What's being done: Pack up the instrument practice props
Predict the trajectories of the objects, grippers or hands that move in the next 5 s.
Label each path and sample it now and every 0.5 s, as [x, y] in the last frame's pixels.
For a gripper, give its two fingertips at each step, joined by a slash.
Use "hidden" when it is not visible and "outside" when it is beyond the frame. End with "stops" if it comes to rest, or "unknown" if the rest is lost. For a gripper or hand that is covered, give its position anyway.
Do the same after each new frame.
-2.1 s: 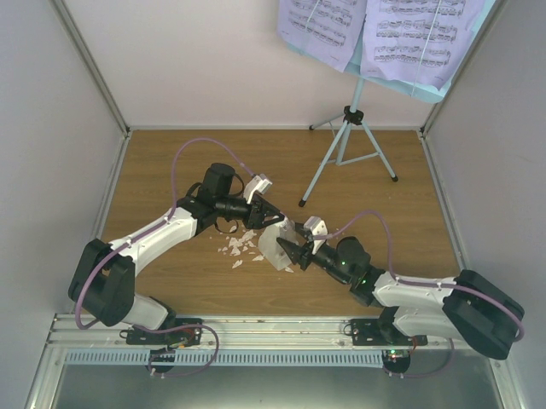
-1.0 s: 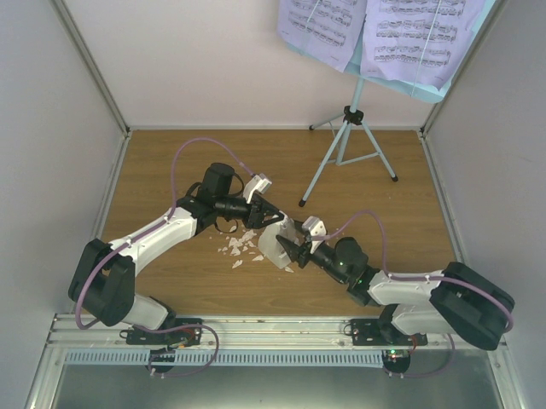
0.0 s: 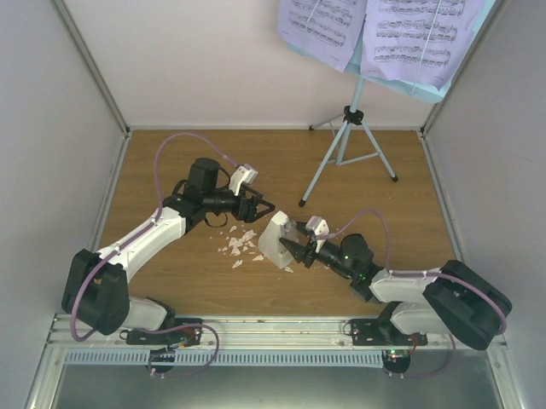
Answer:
white metronome: [277, 240] [277, 240] [277, 240] [277, 239] [276, 239] [277, 239] [277, 239] [277, 239] [277, 239] [279, 239] [279, 226]
clear metronome cover: [290, 236] [289, 235] [288, 234] [287, 233] [287, 233] [287, 235] [287, 235] [287, 235] [287, 235] [289, 235] [289, 222]
robot's left gripper: [261, 197]/[274, 208] [261, 196]/[273, 207] [261, 196]/[273, 208] [261, 196]/[273, 208] [261, 196]/[273, 208] [251, 188]/[268, 202] [238, 183]/[262, 196] [271, 210]/[298, 226] [275, 215]/[292, 225] [276, 214]/[289, 222] [272, 196]/[287, 201]
robot's right gripper: [281, 238]/[292, 223] [281, 237]/[291, 222] [279, 236]/[290, 221] [277, 236]/[290, 219] [274, 239]/[290, 217] [284, 236]/[304, 211] [321, 185]/[350, 180] [342, 197]/[369, 201] [340, 202]/[366, 207] [338, 202]/[364, 206] [312, 217]/[336, 217]

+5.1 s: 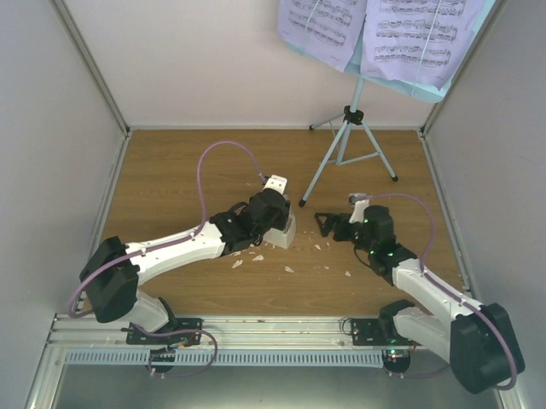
white metronome: [279, 224] [278, 219] [277, 217] [274, 211] [271, 208] [272, 207] [274, 206] [275, 207] [275, 205] stops
clear metronome cover: [289, 220] [289, 215] [289, 212] [285, 206] [282, 202] [283, 202] [285, 201] [285, 202] [285, 200] [284, 197] [284, 195]
robot's left gripper: [272, 197]/[287, 202] [268, 187]/[299, 196] [240, 150]/[267, 159] [239, 153]/[265, 166] [235, 154]/[262, 168] stops
robot's right gripper: [315, 215]/[339, 215] [288, 239]/[314, 232] [274, 246]/[302, 242] [260, 237]/[288, 234] [262, 232]/[291, 230] [264, 229]/[293, 227] [272, 229]/[291, 228] [271, 239]/[298, 234] [264, 231]/[292, 226] [265, 224]/[293, 221] [269, 225]/[291, 222]

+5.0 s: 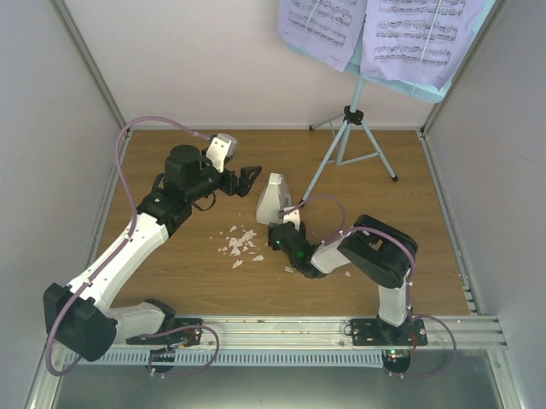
white metronome: [274, 201] [272, 202] [272, 202] [272, 202] [272, 202] [271, 202] [229, 201] [192, 201] [181, 203] [174, 204] [174, 204]
clear metronome cover: [284, 195] [282, 196] [282, 196] [282, 196] [283, 196] [282, 196] [238, 195] [199, 194] [187, 196] [180, 197] [180, 197]
robot's left gripper: [233, 154]/[260, 169] [233, 154]/[260, 169] [232, 155]/[259, 170] [267, 173]/[296, 186] [262, 185]/[293, 192] [264, 182]/[287, 187] [249, 181]/[266, 185] [174, 179]/[191, 181] [154, 181]/[171, 183] [150, 171]/[179, 175] [180, 116]/[212, 130]
robot's right gripper: [270, 225]/[290, 222] [272, 226]/[289, 223] [283, 239]/[311, 231] [327, 199]/[356, 203] [332, 213]/[360, 216] [329, 214]/[357, 218] [330, 216]/[357, 220] [333, 216]/[360, 220] [335, 214]/[363, 217] [339, 207]/[369, 209] [353, 171]/[376, 173]

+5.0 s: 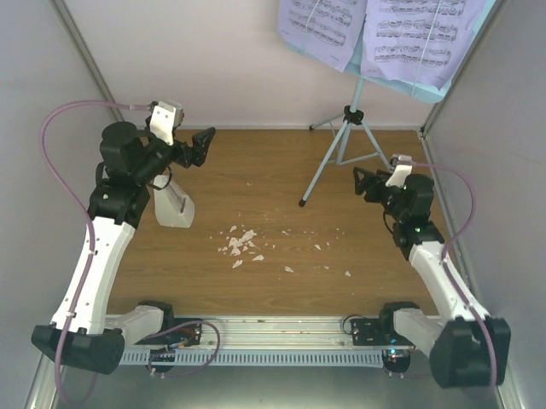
light blue music stand: [372, 78] [372, 78] [372, 78] [366, 80] [348, 87] [330, 94] [318, 97] stops
sheet music page: [419, 38] [419, 38] [420, 38] [415, 40] [399, 45] [383, 51] [371, 54] stops
sheet music page: [322, 27] [322, 27] [322, 27] [315, 30] [292, 41] [269, 51] [254, 57] stops
robot's left gripper: [181, 116]/[212, 130] [186, 137]/[217, 150] [179, 137]/[211, 147] [173, 139]/[204, 147] [173, 139]/[203, 148] [172, 139]/[202, 148] [171, 138]/[201, 148] [169, 138]/[200, 148] [153, 138]/[187, 145] [140, 123]/[176, 126] [208, 92]/[238, 111]
robot's right gripper: [355, 169]/[377, 172] [355, 130]/[371, 128] [349, 96]/[362, 92] [348, 89]/[352, 86] [336, 105]/[340, 102] [301, 129]/[303, 124] [295, 128]/[297, 123] [291, 136]/[300, 123] [330, 146]/[347, 135] [408, 126]/[436, 133] [433, 107]/[465, 109]

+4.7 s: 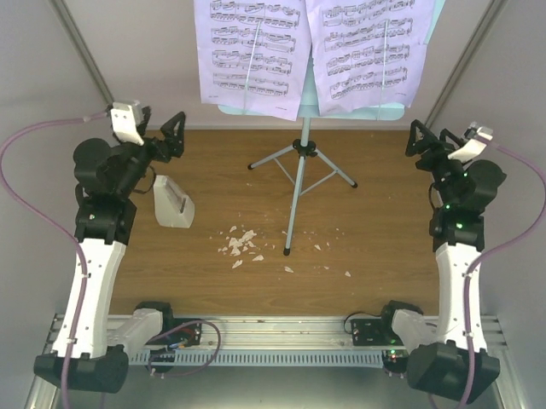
sheet music page: [369, 53] [369, 53] [369, 53] [369, 52] [368, 50] [370, 51] [373, 51] [345, 59] [320, 89] [299, 161] [274, 201]
robot's left gripper: [149, 109]/[183, 114] [253, 84]/[280, 105] [299, 77]/[321, 89] [303, 75]/[322, 83] [318, 79]/[326, 83] [322, 80]/[322, 80] [320, 79]/[320, 79] [314, 85]/[314, 85] [268, 129]/[269, 129] [263, 203]/[263, 203] [239, 220]/[239, 220]
robot's right gripper: [415, 122]/[443, 131] [435, 93]/[466, 88] [391, 76]/[408, 71] [378, 70]/[390, 66] [376, 65]/[383, 62] [379, 63]/[379, 63] [378, 67]/[378, 67] [378, 69]/[379, 68] [379, 66]/[380, 65] [371, 71]/[381, 64] [370, 79]/[398, 59]

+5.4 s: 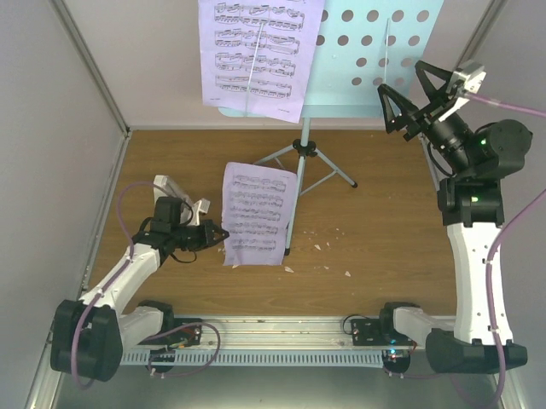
sheet music page: [258, 214] [234, 221] stops
robot's left gripper: [227, 234]/[227, 234] [215, 239]/[216, 239] [201, 236]/[218, 227] [171, 192]/[197, 188] [180, 161]/[207, 161] [183, 150]/[208, 158] [191, 149]/[214, 170] [207, 151]/[223, 174] [213, 98]/[231, 113] [239, 66]/[253, 74] [254, 62]/[260, 66]
robot's right gripper: [380, 86]/[417, 64] [380, 92]/[417, 77] [395, 102]/[437, 93] [382, 128]/[414, 130] [299, 177]/[324, 170] [297, 116]/[314, 95] [302, 83]/[316, 72] [297, 67]/[306, 59] [294, 54]/[298, 50] stops

